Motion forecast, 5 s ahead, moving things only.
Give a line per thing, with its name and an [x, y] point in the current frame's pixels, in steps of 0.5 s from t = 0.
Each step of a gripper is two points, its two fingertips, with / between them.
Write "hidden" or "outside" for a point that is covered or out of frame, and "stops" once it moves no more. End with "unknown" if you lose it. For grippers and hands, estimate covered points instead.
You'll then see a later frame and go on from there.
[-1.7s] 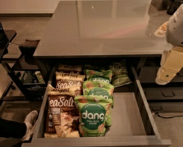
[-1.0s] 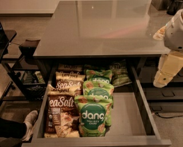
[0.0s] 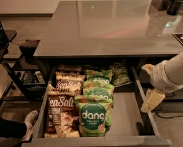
robot gripper: [142, 67]/[143, 111] [142, 65]/[142, 109] [138, 64]/[138, 107] [133, 64]/[131, 104] [129, 62]/[126, 99] [126, 59]/[122, 94] [125, 59]/[121, 92] [125, 62]/[122, 91] [125, 64]/[122, 91] [123, 65]/[121, 89] [121, 66]/[120, 87]

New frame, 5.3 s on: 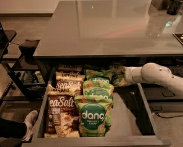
green Kettle chip bag: [120, 74] [120, 74] [119, 74] [118, 73] [118, 73] [118, 73] [120, 71] [126, 68] [130, 67] [131, 67] [132, 76]
robot gripper: [120, 67]/[119, 86] [119, 68]/[118, 86] [118, 68]/[118, 86] [115, 71]/[116, 83] [114, 73]/[115, 79] [114, 74]/[114, 79] [118, 72]/[118, 78] [127, 68]/[126, 76] [132, 66]/[131, 74] [134, 67]/[133, 76] [135, 78]/[135, 87]

